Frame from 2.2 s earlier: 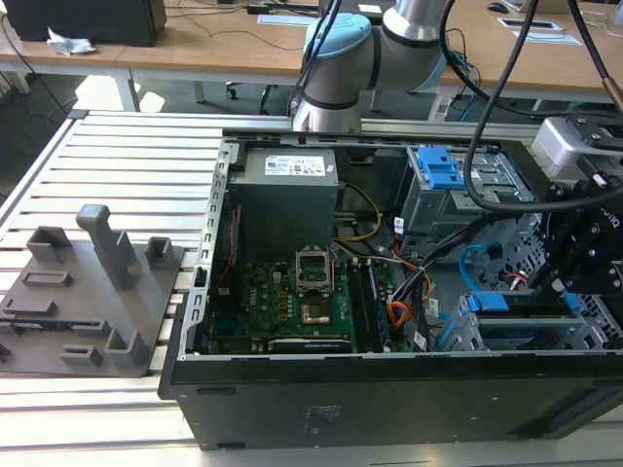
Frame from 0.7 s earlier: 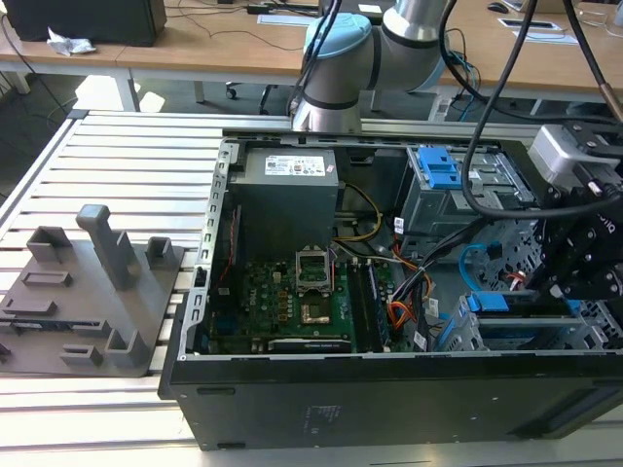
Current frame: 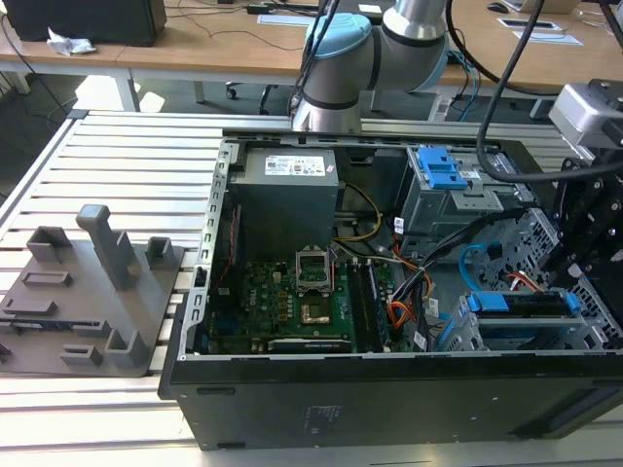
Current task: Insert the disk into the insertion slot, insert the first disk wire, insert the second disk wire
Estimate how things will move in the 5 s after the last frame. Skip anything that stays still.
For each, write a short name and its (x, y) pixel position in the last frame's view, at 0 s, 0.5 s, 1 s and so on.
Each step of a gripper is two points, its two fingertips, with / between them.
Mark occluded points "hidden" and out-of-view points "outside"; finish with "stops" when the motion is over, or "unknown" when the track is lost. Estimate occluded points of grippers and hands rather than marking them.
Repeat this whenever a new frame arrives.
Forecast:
gripper: (551, 270)/(558, 282) (561, 266)/(561, 267) (562, 266)/(562, 266) (547, 266)/(547, 267) (539, 266)/(539, 267) (538, 266)/(538, 267) (538, 266)/(538, 267) (534, 261)/(541, 273) (531, 255)/(543, 276) (519, 234)/(529, 254) (517, 233)/(528, 253)

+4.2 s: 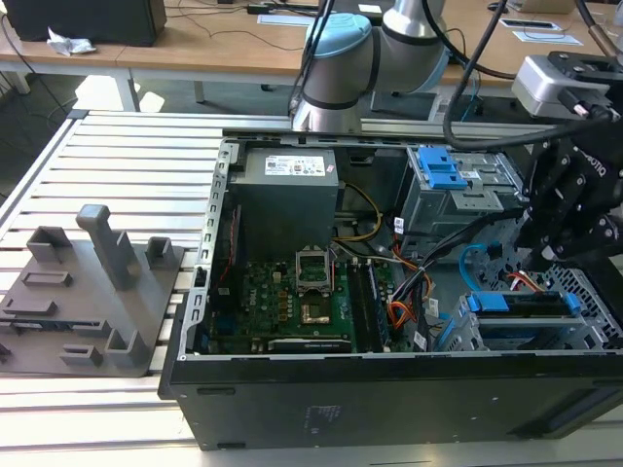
gripper: (524, 243)/(535, 263) (518, 233)/(529, 253) (512, 233)/(522, 253) (505, 231)/(515, 250) (497, 227)/(508, 246) (491, 230)/(503, 249) (489, 232)/(504, 251) (488, 234)/(505, 252) (487, 237)/(505, 255) (486, 242)/(505, 259) (487, 244)/(504, 260)

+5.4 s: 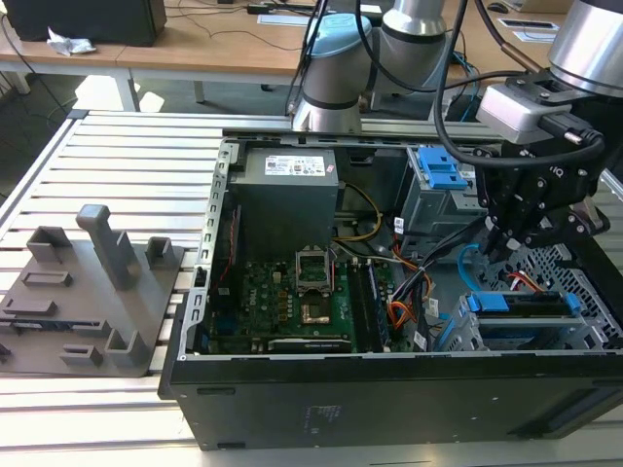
gripper: (493, 250)/(498, 254) (495, 253)/(500, 257) (503, 270)/(508, 274) (503, 274)/(508, 279) (503, 275)/(508, 279) (503, 275)/(508, 279) (502, 274)/(507, 279) (501, 274)/(505, 279) (500, 274)/(504, 279) stops

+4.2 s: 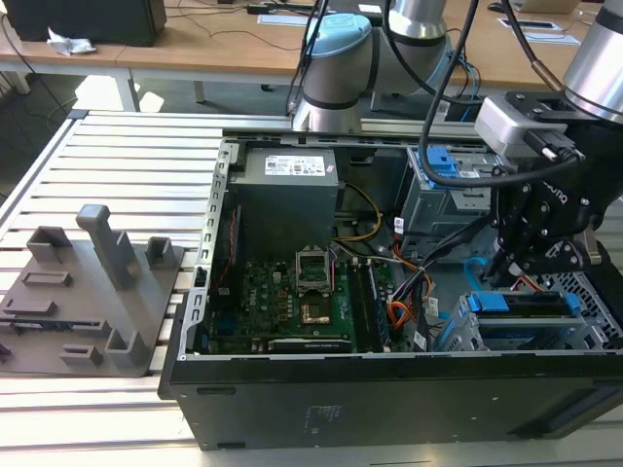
gripper: (499, 273)/(503, 278) (498, 273)/(501, 278) (497, 272)/(500, 277) (497, 271)/(498, 276) (496, 271)/(497, 276) (496, 270)/(496, 275) (496, 270)/(497, 275) (498, 270)/(499, 274) (508, 270)/(510, 275) (514, 272)/(516, 277) (513, 269)/(516, 274)

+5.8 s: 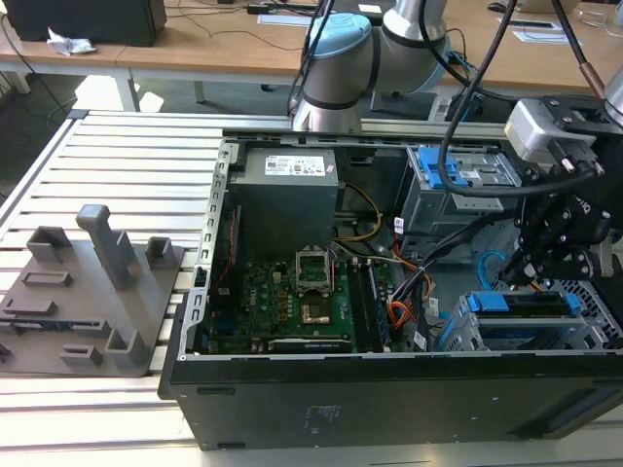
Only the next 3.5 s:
gripper: (515, 270)/(517, 276) (522, 282)/(525, 288) (528, 283)/(530, 289) (530, 284)/(532, 290) (529, 286)/(532, 291) (528, 289)/(530, 294) (528, 288)/(530, 295) (531, 279)/(537, 291)

